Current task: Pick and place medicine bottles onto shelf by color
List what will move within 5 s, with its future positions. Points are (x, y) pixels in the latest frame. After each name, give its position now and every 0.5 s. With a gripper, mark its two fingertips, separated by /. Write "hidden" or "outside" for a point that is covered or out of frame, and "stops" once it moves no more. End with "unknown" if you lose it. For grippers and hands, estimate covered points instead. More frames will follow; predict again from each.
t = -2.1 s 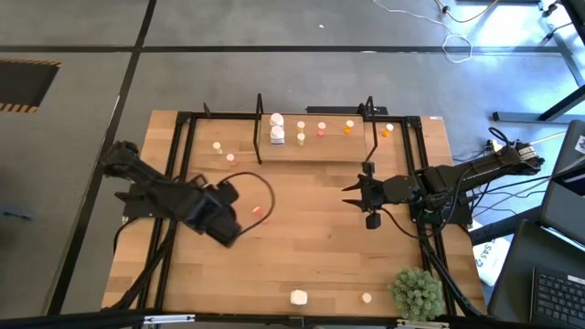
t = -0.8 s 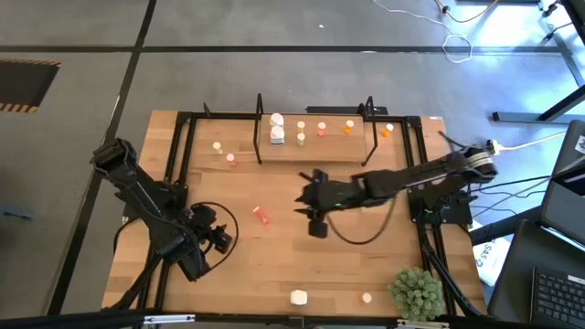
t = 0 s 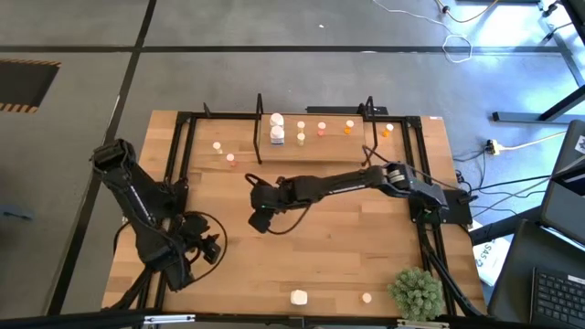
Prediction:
robot's left gripper: (210, 224)/(218, 231) (208, 228)/(216, 234) (208, 228)/(216, 234) (208, 228)/(216, 234) (208, 228)/(216, 235) (208, 228)/(216, 235) (208, 228)/(216, 235) (207, 228)/(215, 235) (207, 228)/(215, 235) (215, 218)/(222, 226) (219, 203)/(228, 211)
robot's right gripper: (258, 208)/(263, 202) (259, 210)/(264, 204) (257, 212)/(261, 207) (255, 216)/(260, 210) (255, 216)/(259, 210) (254, 213)/(258, 208) (252, 213)/(255, 207) (252, 223)/(253, 216) (259, 206)/(261, 199) (275, 194)/(277, 186) (307, 166)/(311, 159)

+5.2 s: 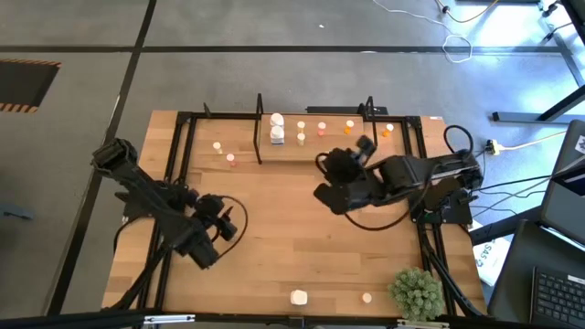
pink medicine bottle with white cap: hidden hidden (351, 169) (344, 171) (339, 170) (333, 171) (327, 174) (329, 174) (332, 170) (328, 170) (323, 171)
robot's left gripper: (222, 195)/(231, 203) (223, 180)/(232, 188) (224, 178)/(233, 186) (223, 173)/(233, 179) (224, 167)/(235, 173) (241, 170)/(248, 180) stops
robot's right gripper: (323, 161)/(329, 155) (343, 160)/(350, 156) (344, 164)/(350, 161) (337, 166)/(343, 163) (334, 162)/(340, 160) (327, 168)/(332, 165) (320, 170)/(326, 166) (324, 168)/(330, 165) (330, 166)/(336, 165) (319, 158)/(326, 157) (317, 163)/(324, 162)

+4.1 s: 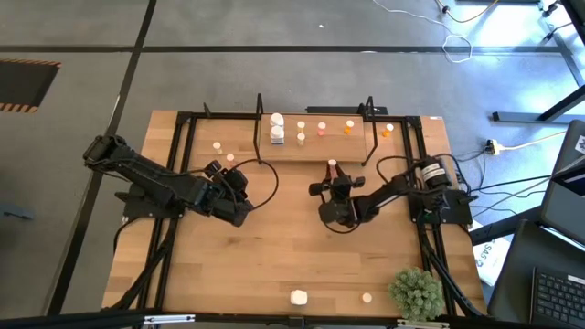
pink medicine bottle with white cap: (333, 169) (327, 170) (322, 171) (314, 180) (319, 189) (314, 188) (311, 181) (310, 175) stops
robot's left gripper: (241, 175)/(248, 184) (241, 175)/(248, 184) (241, 175)/(248, 184) (241, 175)/(248, 184) (241, 175)/(248, 185) (242, 175)/(249, 185) (242, 175)/(249, 185) (242, 175)/(249, 185) (242, 175)/(249, 185) (258, 178)/(265, 188) (279, 164)/(286, 173)
robot's right gripper: (328, 163)/(335, 162) (316, 160)/(323, 159) (316, 164)/(323, 163) (308, 177)/(314, 173) (315, 191)/(318, 184) (311, 190)/(313, 183) (309, 175)/(311, 169) (307, 177)/(309, 170) stops

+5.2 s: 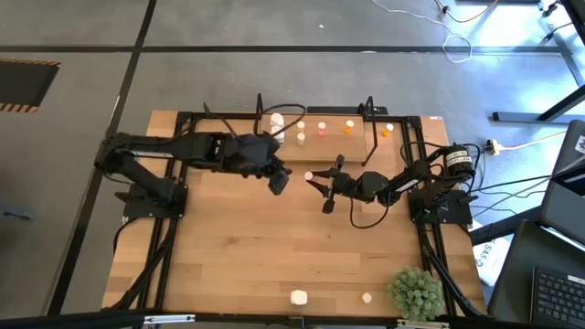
robot's left gripper: (286, 163)/(293, 171) (302, 172)/(309, 181) (302, 166)/(310, 173) (304, 169)/(311, 176) (309, 175)/(316, 182) (309, 173)/(316, 181) (311, 174)/(314, 179) (311, 176)/(314, 180) (306, 175)/(310, 180) (303, 162)/(306, 167) (303, 138)/(305, 144)
robot's right gripper: (307, 180)/(309, 173) (307, 180)/(308, 173) (307, 180)/(308, 173) (307, 180)/(309, 173) (306, 183)/(308, 176) (306, 183)/(307, 176) (306, 182)/(308, 176) (306, 182)/(308, 174) (307, 185)/(310, 174) (325, 189)/(327, 177) (330, 197)/(333, 185)

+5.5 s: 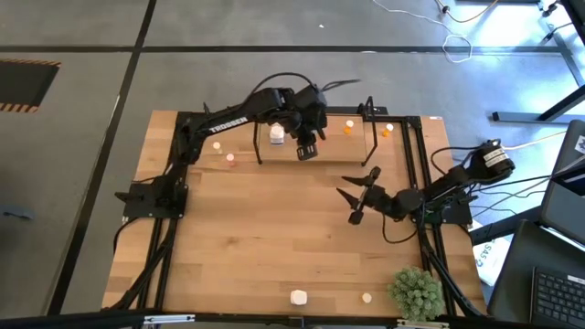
robot's left gripper: (314, 135)/(315, 141) (321, 147)/(321, 152) (318, 149)/(318, 155) (316, 147)/(316, 152) stops
robot's right gripper: (337, 188)/(342, 177) (352, 177)/(359, 167) stops

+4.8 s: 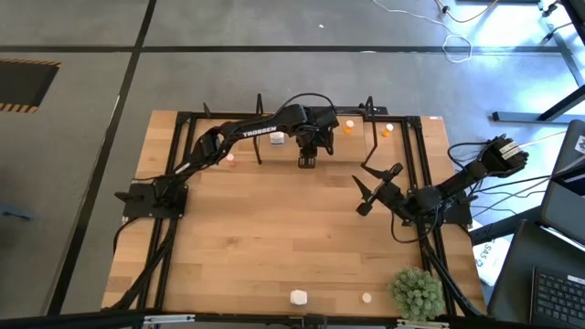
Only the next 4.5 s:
robot's left gripper: (314, 147)/(313, 153) (314, 147)/(314, 153) (314, 145)/(314, 153) (317, 143)/(315, 154) (318, 138)/(316, 150) (304, 149)/(304, 160) (306, 153)/(307, 164) stops

